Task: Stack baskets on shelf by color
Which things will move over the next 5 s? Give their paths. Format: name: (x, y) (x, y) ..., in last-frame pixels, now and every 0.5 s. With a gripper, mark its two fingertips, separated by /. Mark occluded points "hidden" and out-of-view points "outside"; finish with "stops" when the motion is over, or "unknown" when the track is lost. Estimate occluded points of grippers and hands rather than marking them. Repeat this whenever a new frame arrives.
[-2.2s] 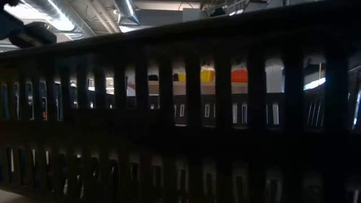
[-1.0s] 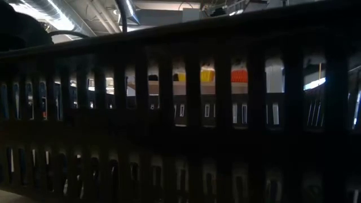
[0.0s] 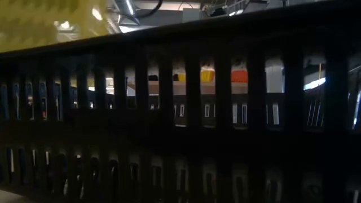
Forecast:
yellow plastic basket: (42, 31) (118, 13) (177, 12) (193, 41) (194, 61) (194, 63) (194, 65) (194, 67) stops
left gripper: (20, 20)/(24, 19) outside outside (178, 39)/(180, 38) (179, 57)/(182, 56) (178, 58)/(184, 57) (178, 60)/(185, 58) (176, 52)/(186, 49) (176, 26)/(185, 23) (179, 5)/(185, 3) (179, 4)/(184, 2)
right gripper: outside outside outside outside outside outside outside outside outside (206, 22)/(209, 24) (208, 42)/(213, 43)

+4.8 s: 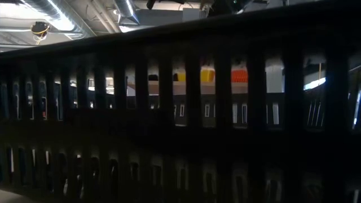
black plastic basket: (183, 113) (183, 113) (183, 113) (183, 113) (183, 113) (183, 113) (183, 113) (183, 113) (183, 113) (189, 79) (192, 111)
left gripper: (179, 3)/(184, 2) (178, 6)/(184, 4) outside outside outside (100, 25)/(121, 24) (106, 50)/(128, 48) (117, 82)/(133, 81) (124, 87)/(129, 87) (129, 76)/(133, 76) (134, 87)/(139, 87)
right gripper: (208, 38)/(212, 39) (209, 47)/(214, 48) (214, 35)/(218, 37) (221, 9)/(225, 11) outside outside outside outside outside outside outside

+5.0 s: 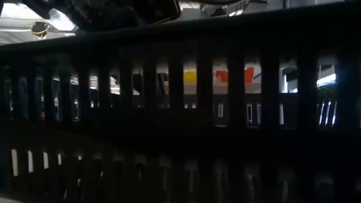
black plastic basket: (192, 111) (186, 100) (174, 71) (201, 21) (186, 7) (163, 29) (155, 48) (157, 58) (156, 67) stops
left gripper: (134, 87)/(139, 87) (138, 76)/(143, 76) (132, 58)/(137, 57) (148, 21)/(152, 20) (152, 9)/(155, 8) (143, 32)/(146, 31) (139, 53)/(142, 52) (140, 59)/(143, 58) (138, 60)/(145, 57) (142, 45)/(147, 42) (139, 23)/(144, 20)

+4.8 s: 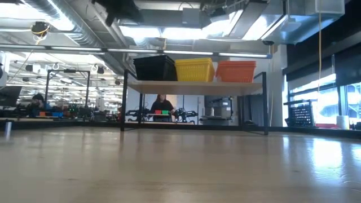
left gripper: (139, 23)/(144, 20) outside (98, 11)/(102, 8) (80, 5)/(84, 3) (79, 12)/(83, 9) (92, 30)/(95, 27) (98, 45)/(101, 41) (99, 51)/(102, 48) (99, 53)/(102, 49) stops
right gripper: outside outside outside outside outside (297, 0)/(299, 3) (295, 10)/(296, 13) (291, 23)/(293, 27) (288, 32)/(290, 37) (285, 42)/(287, 46) (284, 47)/(285, 52)

